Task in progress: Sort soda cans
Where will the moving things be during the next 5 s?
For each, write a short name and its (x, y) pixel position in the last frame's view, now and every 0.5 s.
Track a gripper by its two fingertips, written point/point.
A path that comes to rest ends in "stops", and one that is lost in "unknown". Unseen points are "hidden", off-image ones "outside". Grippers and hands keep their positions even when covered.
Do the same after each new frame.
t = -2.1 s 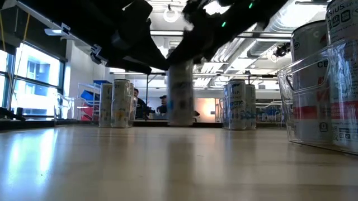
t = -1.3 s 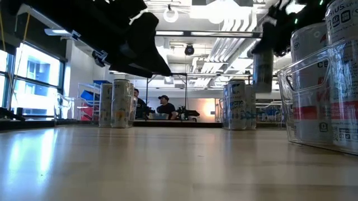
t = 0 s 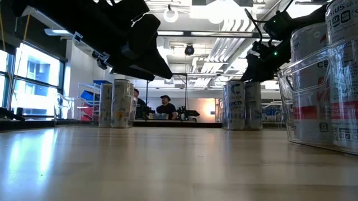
white and red Peach Vibe can: hidden hidden hidden hidden hidden hidden hidden (7, 75) (105, 80) (176, 87) (171, 93)
robot's left gripper: (154, 78)/(171, 76) (157, 81)/(173, 78) outside outside outside outside outside outside (157, 45)/(171, 29) (163, 62)/(174, 60) (163, 70)/(178, 68)
robot's right gripper: (241, 83)/(250, 85) (243, 44)/(251, 50) outside/(235, 17) (233, 10)/(227, 25) (232, 10)/(227, 25) (232, 10)/(227, 25) (233, 11)/(227, 26) (235, 8)/(228, 24) (253, 18)/(240, 34) (258, 27)/(245, 42) (258, 27)/(245, 42)

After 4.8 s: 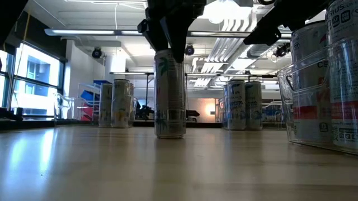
white and red Peach Vibe can: (170, 93) (172, 93) (172, 93) (174, 93) (174, 93) (175, 93) (176, 93) (180, 92) (184, 91) (192, 90) (195, 89)
robot's left gripper: (165, 67)/(178, 65) (164, 69)/(176, 65) (129, 55)/(124, 53) (134, 135)/(137, 141) (145, 130)/(148, 132) (153, 130)/(153, 130) (159, 125)/(159, 125) (161, 125)/(161, 125) (149, 129)/(149, 129) (173, 96)/(173, 96) (175, 83)/(175, 83)
robot's right gripper: (258, 27)/(245, 42) (258, 27)/(245, 42) (258, 27)/(245, 43) (261, 33)/(248, 48) (248, 31)/(241, 44) (249, 33)/(243, 46) (248, 31)/(242, 45) (248, 32)/(242, 45) (228, 36)/(222, 49) (222, 46)/(217, 60) (213, 52)/(210, 64)

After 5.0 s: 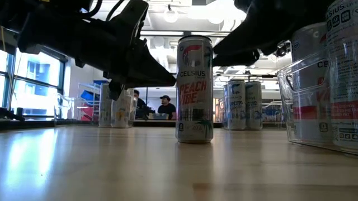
white and red Peach Vibe can: (195, 89) (202, 88) (202, 88) (202, 88) (200, 88) (202, 88) (202, 88) (204, 88) (213, 81) (292, 16) hidden
robot's left gripper: (175, 83)/(175, 83) (185, 67)/(185, 67) (182, 56)/(182, 56) (183, 53)/(183, 53) (183, 53)/(183, 53) (183, 53)/(183, 53) (183, 51)/(183, 51) (185, 44)/(185, 44) (185, 43)/(185, 43) stops
robot's right gripper: (213, 52)/(210, 64) (204, 52)/(203, 65) (201, 49)/(200, 63) (204, 53)/(200, 68) (194, 42)/(190, 58) (199, 43)/(193, 59) (197, 48)/(191, 62) (198, 42)/(192, 56) (197, 52)/(194, 60) outside outside/(337, 23)

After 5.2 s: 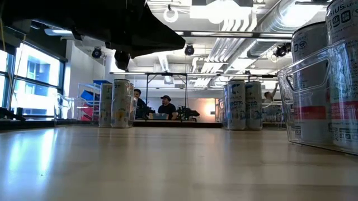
white and yellow soda can: hidden hidden hidden hidden hidden hidden hidden hidden hidden (43, 66) (104, 57)
robot's left gripper: (184, 44)/(184, 44) (184, 44)/(184, 44) (183, 42)/(185, 39) outside outside outside outside outside outside (49, 39)/(61, 35) (100, 38)/(110, 37)
robot's right gripper: (354, 24)/(332, 41) (356, 40)/(328, 53) outside/(325, 29) outside outside outside outside outside outside outside outside

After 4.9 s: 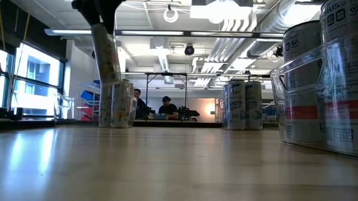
white and yellow soda can: (106, 54) (97, 69) (104, 86) (102, 94) (98, 98) (101, 101) stops
robot's left gripper: (100, 36)/(110, 35) (96, 51)/(105, 53) (103, 72)/(110, 75) (104, 75)/(112, 78) (95, 84)/(105, 85) (100, 87)/(110, 88) (99, 84)/(112, 83) (107, 47)/(119, 43) (57, 23)/outside outside outside

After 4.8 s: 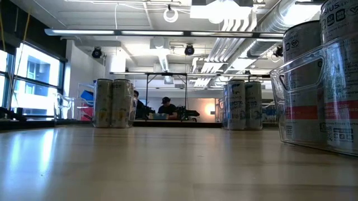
white and red Peach Vibe can: hidden hidden hidden hidden (30, 66) (89, 76) (148, 86) (183, 92) (177, 87) (172, 85) (167, 86)
robot's left gripper: outside outside outside outside (5, 46)/outside (132, 65)/(133, 59) (164, 79)/(161, 75) (169, 81)/(166, 76) (160, 77)/(160, 63) (158, 71)/(162, 61) (161, 67)/(163, 63)

